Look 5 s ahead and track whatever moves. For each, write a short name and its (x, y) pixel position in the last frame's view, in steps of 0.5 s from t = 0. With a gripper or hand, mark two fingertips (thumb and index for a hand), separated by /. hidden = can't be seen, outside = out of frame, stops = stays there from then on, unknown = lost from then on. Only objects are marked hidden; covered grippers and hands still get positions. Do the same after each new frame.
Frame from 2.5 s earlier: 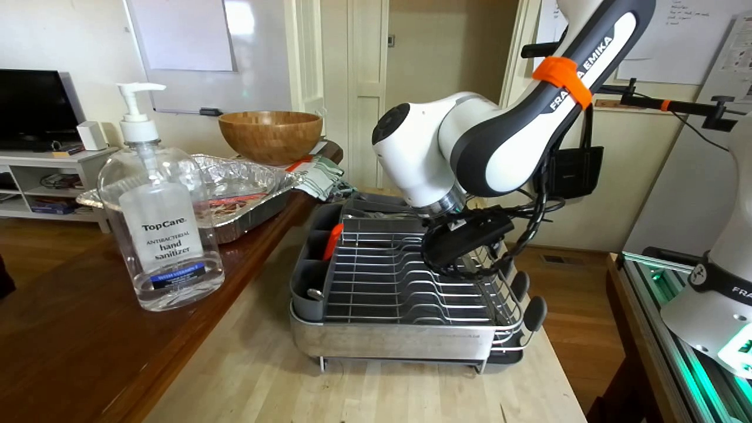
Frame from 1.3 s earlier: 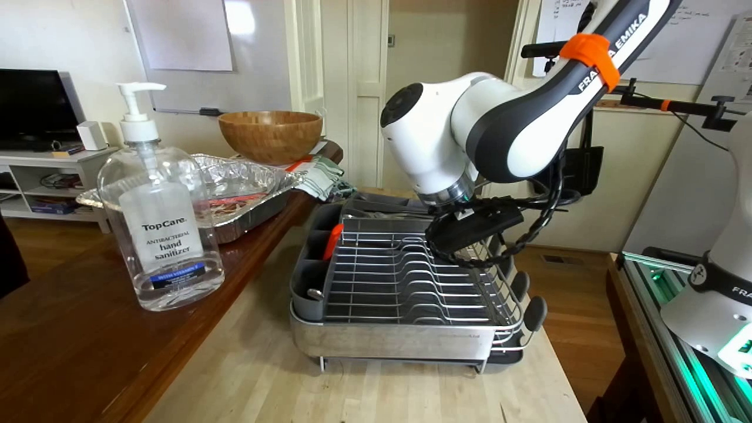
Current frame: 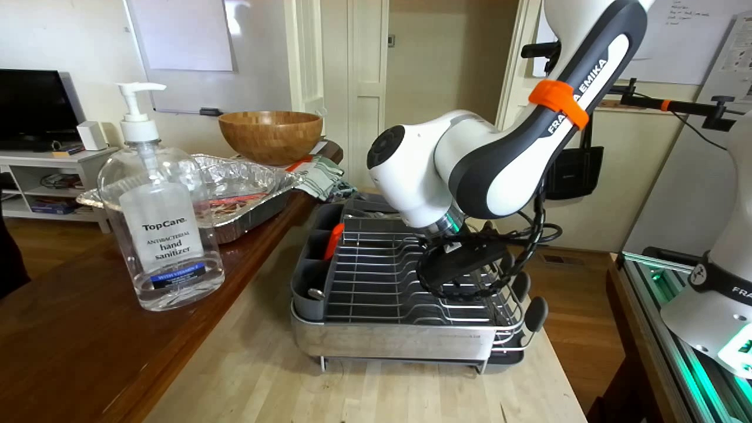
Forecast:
gripper: (490, 268)/(458, 282) (489, 269)/(459, 281) (488, 271)/(462, 280) (490, 273)/(471, 279) (490, 273)/(465, 281) (489, 270)/(459, 281) (488, 268)/(471, 276) (486, 253)/(451, 267) (484, 261)/(455, 273) (477, 264)/(454, 274) (471, 269)/(455, 276)

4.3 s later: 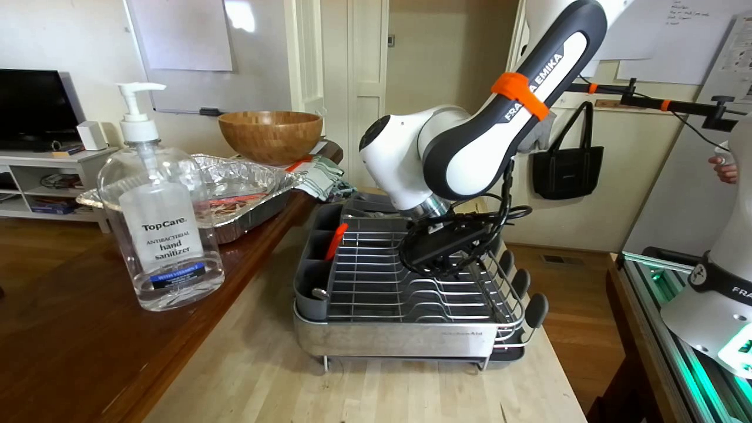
metal table knife: (479, 283) (479, 283) (479, 283) (479, 283) (478, 285) (471, 284) (463, 272) (489, 235) (515, 198) (529, 179) (531, 180)
white mug: (727, 156) hidden hidden hidden hidden (733, 165) hidden hidden hidden (700, 101) hidden
human hand: (719, 155)/(709, 161) (726, 158)/(716, 165) (732, 161)/(724, 168) outside outside (727, 165)/(719, 172) outside outside outside (712, 101)/(685, 116) outside
gripper: (481, 266)/(458, 276) (473, 266)/(452, 274) (473, 269)/(456, 277) (482, 274)/(468, 281) (481, 277)/(473, 280) (477, 278)/(474, 280) (458, 268)/(457, 268) (452, 235)/(451, 235) (489, 193)/(487, 193) (514, 176)/(513, 177) (519, 176)/(518, 177)

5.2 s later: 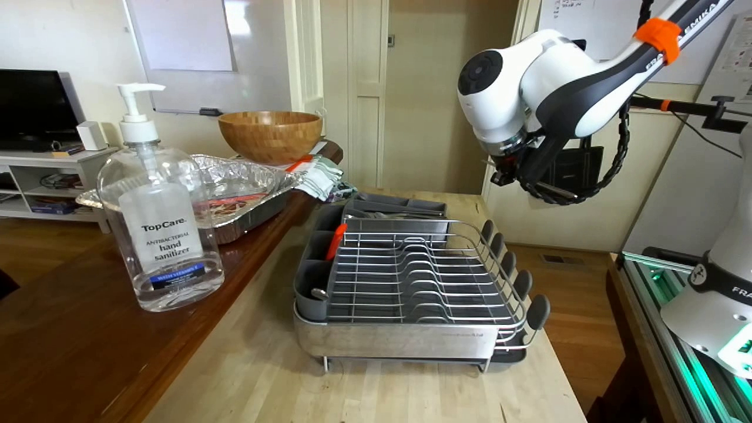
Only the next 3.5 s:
metal table knife: (531, 180) (516, 178) (474, 176) (442, 186) (428, 198) (418, 205) stops
gripper: (519, 176)/(518, 177) (506, 176)/(506, 177) (466, 173)/(466, 174) (431, 191)/(431, 192) (415, 201)/(415, 202) (410, 208)/(410, 209) (414, 202)/(414, 203) (408, 208)/(408, 209)

